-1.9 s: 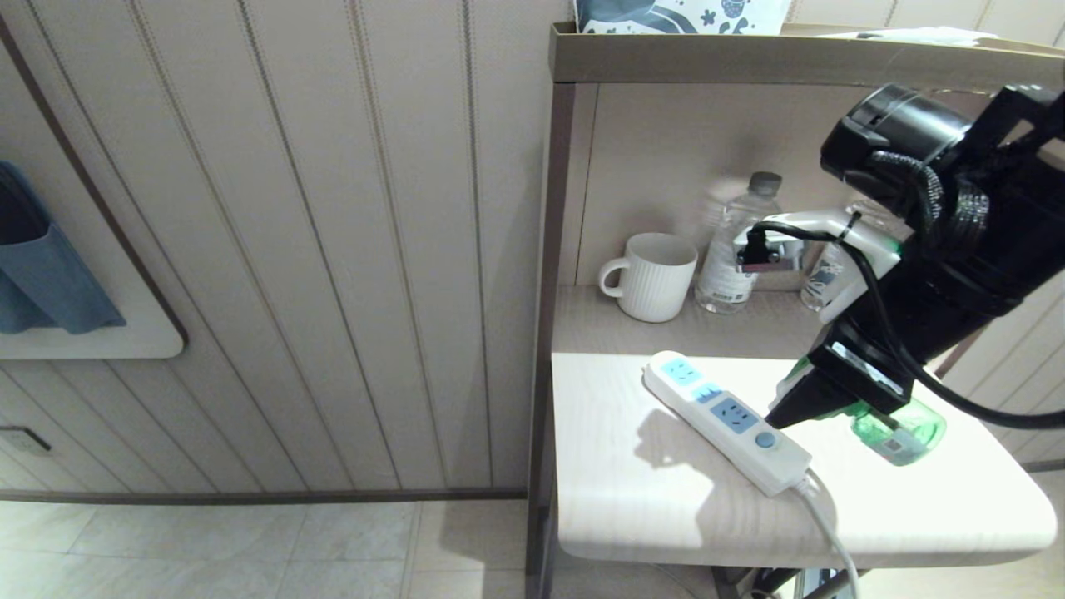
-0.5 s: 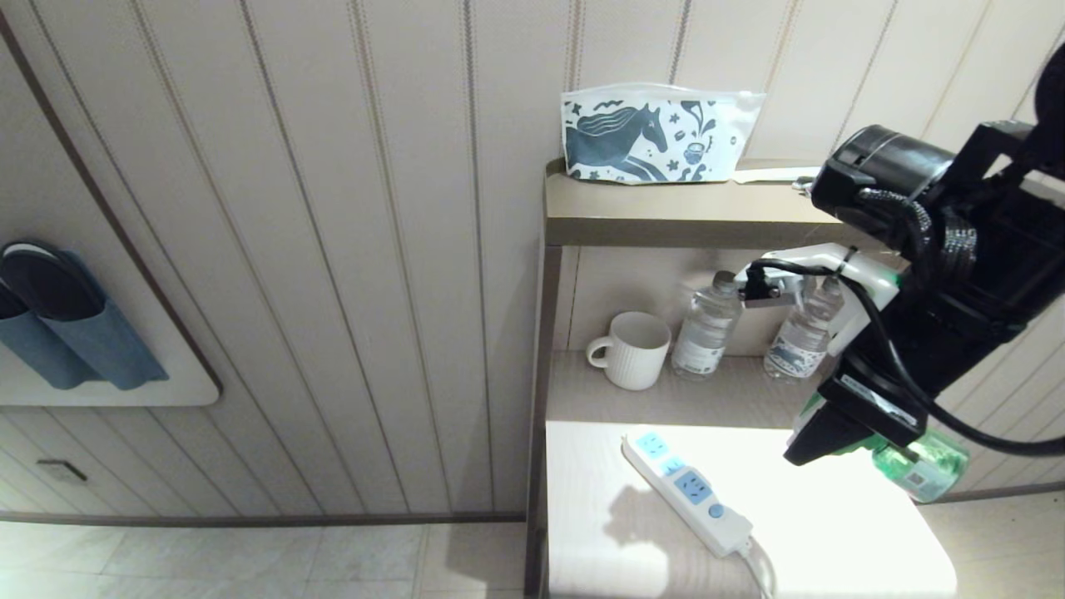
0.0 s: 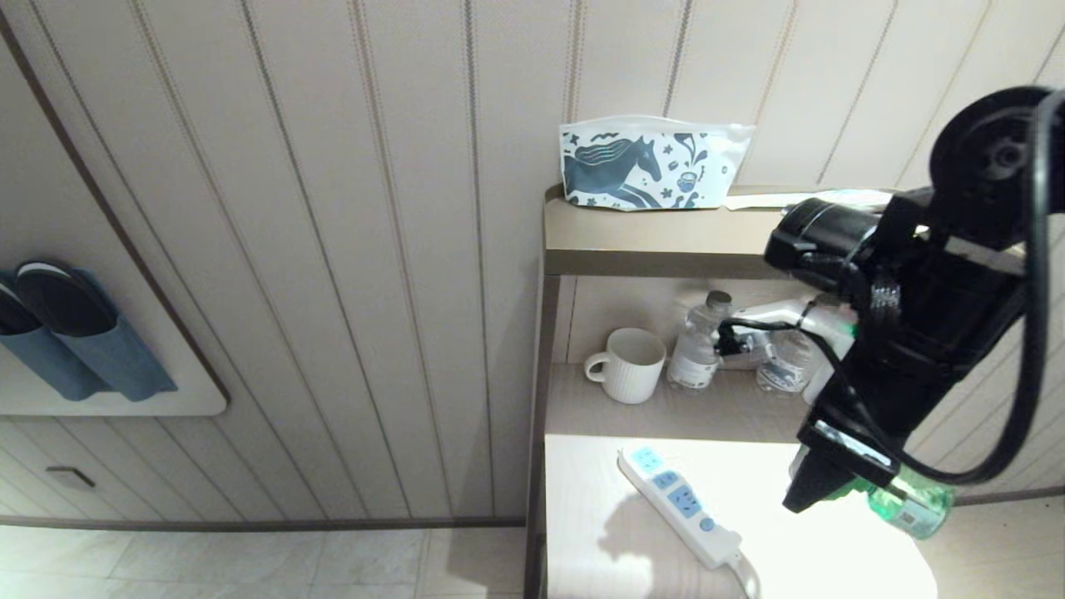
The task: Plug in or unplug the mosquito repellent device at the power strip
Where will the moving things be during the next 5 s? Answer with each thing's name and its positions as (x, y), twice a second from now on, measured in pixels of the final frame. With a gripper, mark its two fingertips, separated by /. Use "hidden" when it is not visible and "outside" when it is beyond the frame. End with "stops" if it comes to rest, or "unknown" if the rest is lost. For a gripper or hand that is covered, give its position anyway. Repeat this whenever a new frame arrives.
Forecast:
green mosquito repellent device: (875, 486) (822, 513) (772, 499) (747, 488) (721, 477) (700, 468) (698, 471) (700, 472) (697, 470) (696, 474) (696, 479)
robot's right gripper: (792, 510)/(806, 467) (754, 539)/(769, 500) (714, 524)/(730, 488) (679, 503)/(698, 472) (661, 478)/(680, 450) (655, 480)/(674, 452) (653, 487)/(672, 458) (655, 486)/(675, 458) (648, 482)/(667, 455) (652, 494)/(670, 466) (652, 499)/(670, 470)

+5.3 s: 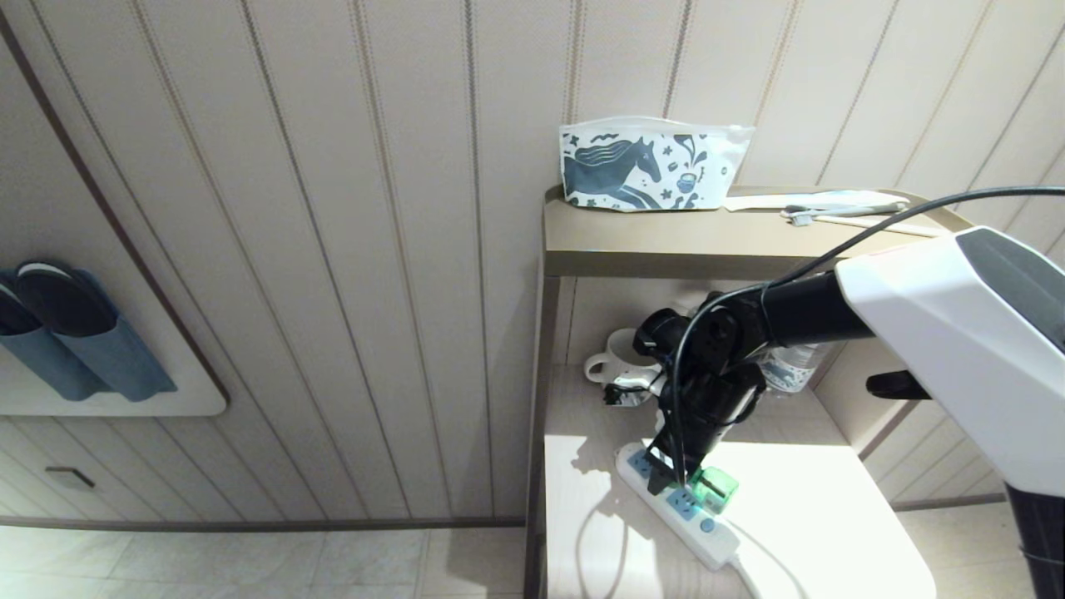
green mosquito repellent device: (696, 479) (692, 482) (691, 483) (685, 486) (682, 483) (679, 479) (677, 476) stops
white power strip with blue sockets: (677, 506) (674, 506) (674, 506) (667, 507) (662, 504) stops
robot's right gripper: (653, 502)/(671, 473) (646, 502)/(665, 474) (648, 508)/(667, 480) (644, 497)/(663, 468) (638, 496)/(657, 466) (637, 500)/(662, 461) (653, 508)/(685, 455) (692, 525)/(727, 457) (805, 596)/(835, 502) outside outside

